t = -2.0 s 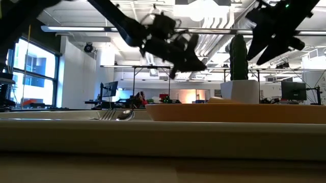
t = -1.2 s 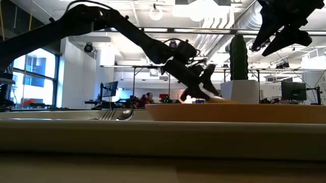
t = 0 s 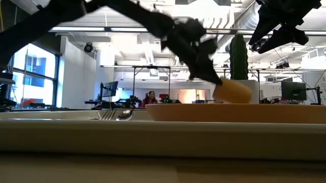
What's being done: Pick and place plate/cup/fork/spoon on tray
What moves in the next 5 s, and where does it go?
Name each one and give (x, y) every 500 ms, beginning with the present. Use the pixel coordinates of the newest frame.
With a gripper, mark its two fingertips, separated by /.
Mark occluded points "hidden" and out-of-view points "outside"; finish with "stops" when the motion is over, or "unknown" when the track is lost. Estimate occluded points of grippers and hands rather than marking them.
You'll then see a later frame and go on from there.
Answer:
orange cup: (233, 93) (209, 55) (185, 18) (184, 15) (182, 12) (183, 10) (186, 10) (191, 12) (214, 39) (238, 66) (262, 93)
robot's left gripper: (221, 86)/(221, 86) (200, 40)/(200, 40) (170, 15)/(170, 15) outside (152, 3)/(152, 3) (165, 4)/(165, 4) (167, 0)/(167, 0) outside (155, 18)/(155, 18) (131, 30)/(131, 30) (132, 39)/(132, 39)
robot's right gripper: (250, 45)/(259, 53) (243, 36)/(252, 43) (229, 15)/(236, 26) outside/(206, 3) outside outside outside outside (187, 20)/(187, 20) (223, 61)/(223, 61) (251, 84)/(251, 84)

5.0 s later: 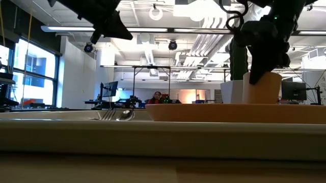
robot's left gripper: (132, 39)/(132, 39) (131, 43)/(131, 43) (129, 46)/(131, 44) (129, 46)/(132, 44) (126, 34)/(128, 32) (122, 18)/(122, 18) (117, 22)/(117, 22) (112, 32)/(112, 32) (102, 35)/(102, 35) (101, 40)/(101, 40) (98, 38)/(98, 38)
robot's right gripper: (251, 84)/(251, 84) (256, 85)/(256, 85) (258, 90)/(258, 90) (251, 86)/(256, 87) (232, 49)/(239, 57) outside outside (265, 14)/(265, 14) (277, 6)/(277, 6) (269, 16)/(269, 16) (267, 25)/(267, 25)

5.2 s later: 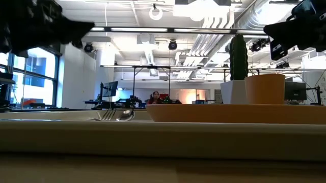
robot's left gripper: (96, 28)/(96, 28) (95, 49)/(95, 49) (96, 39)/(96, 39) (86, 43)/(86, 43) (89, 53)/(89, 53) stops
robot's right gripper: (265, 29)/(265, 29) (265, 31)/(265, 31) (265, 31)/(265, 32) (265, 32)/(265, 32) (265, 36)/(265, 36) stops

